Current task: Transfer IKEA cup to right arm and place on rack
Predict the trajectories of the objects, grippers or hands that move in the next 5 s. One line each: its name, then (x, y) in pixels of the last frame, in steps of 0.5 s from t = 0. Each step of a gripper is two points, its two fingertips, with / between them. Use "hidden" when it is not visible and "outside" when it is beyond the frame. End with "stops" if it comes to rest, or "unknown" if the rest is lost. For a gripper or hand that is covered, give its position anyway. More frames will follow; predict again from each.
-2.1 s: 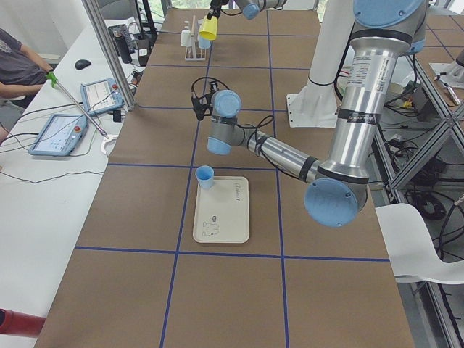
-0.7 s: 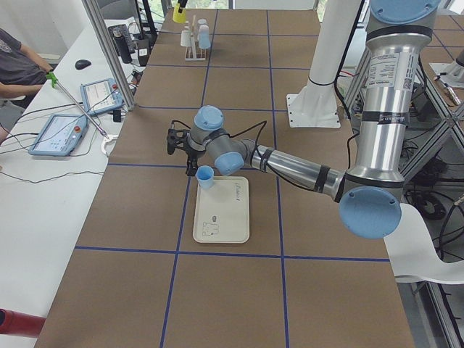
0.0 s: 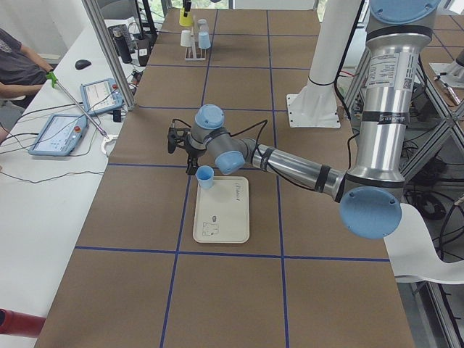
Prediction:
light blue cup: (205, 177) (205, 177) (205, 177) (205, 177) (205, 177) (205, 177) (205, 176) (206, 174) (206, 173) (203, 156) (207, 128)
yellow cup: (186, 17) (186, 20) (186, 23) (186, 26) (186, 28) stops
robot's left gripper: (188, 172)/(189, 152) (190, 172)/(191, 152) (191, 172)/(192, 152) (193, 174)/(193, 154) (195, 181)/(194, 161) (200, 188)/(199, 169) (208, 191)/(208, 175) (209, 188)/(208, 178) (209, 180)/(209, 179) (205, 164)/(205, 164) (207, 129)/(207, 128)
robot's right gripper: (186, 18)/(184, 13) (187, 19)/(185, 15) (187, 21)/(186, 16) (189, 25)/(187, 20) (189, 26)/(187, 19) (187, 25)/(184, 18) (186, 22)/(184, 16) (189, 20)/(187, 15) (191, 21)/(189, 16) (188, 23)/(188, 19) (197, 30)/(199, 29)

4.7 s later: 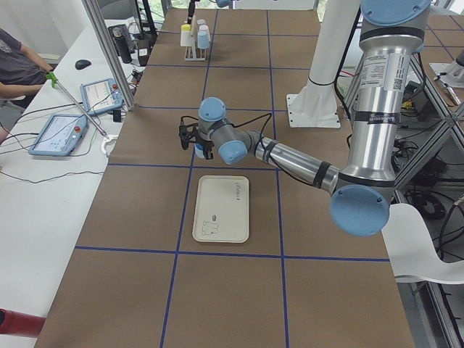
light blue cup: (202, 149) (210, 116) (218, 84) (226, 66) (233, 52) (239, 39) (243, 31) (245, 28) (246, 27) (234, 28) (217, 29)
robot's left gripper: (205, 153)/(205, 153) (210, 117)/(210, 117) (222, 89)/(221, 89) (232, 71)/(232, 70) (243, 53)/(243, 52) (247, 44)/(246, 44) (250, 39)/(249, 39) (251, 36)/(251, 36) (253, 37)/(251, 35) (252, 42)/(243, 34) (239, 84)/(230, 67)
robot's right gripper: (190, 25)/(190, 22) (202, 30)/(204, 31) (215, 28)/(216, 36) (228, 25)/(230, 39) (236, 19)/(238, 37) (243, 17)/(244, 37) (243, 17)/(244, 37) (242, 17)/(243, 37) (242, 20)/(243, 35) (241, 19)/(242, 34) (222, 20)/(222, 32)

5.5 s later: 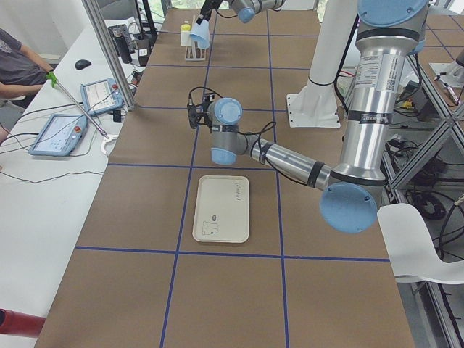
light blue cup: (200, 30) (190, 24) (180, 17) (173, 11) (181, 12) (185, 13) (186, 15) (187, 18) (186, 22) (185, 26) (185, 26)
robot's left gripper: (209, 125)/(206, 103) (181, 163)/(187, 142) (178, 195)/(187, 177) (186, 205)/(194, 187) (188, 206)/(195, 188) (188, 206)/(195, 188) (188, 206)/(196, 188) (188, 205)/(196, 187) (188, 205)/(196, 187) (194, 210)/(203, 191) (194, 217)/(204, 197)
robot's right gripper: (198, 26)/(199, 31) (180, 23)/(181, 23) (169, 18)/(170, 15) (172, 12)/(172, 6) (179, 13)/(179, 8) (184, 15)/(184, 11) (184, 17)/(184, 12) (185, 20)/(185, 15) (185, 21)/(185, 14) (192, 17)/(192, 11) (213, 9)/(213, 3)

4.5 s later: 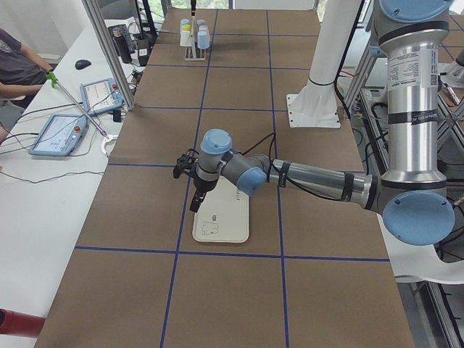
robot's left gripper: (194, 210)/(204, 192) (194, 218)/(204, 198) (195, 233)/(204, 211) (201, 241)/(208, 217) (196, 235)/(201, 210) (200, 235)/(204, 210) (200, 240)/(206, 216) (209, 244)/(215, 220) (210, 242)/(216, 218) (208, 239)/(214, 214) (207, 238)/(213, 214)
robot's right gripper: (194, 17)/(193, 10) (214, 8)/(214, 2) (232, 8)/(233, 1) stops

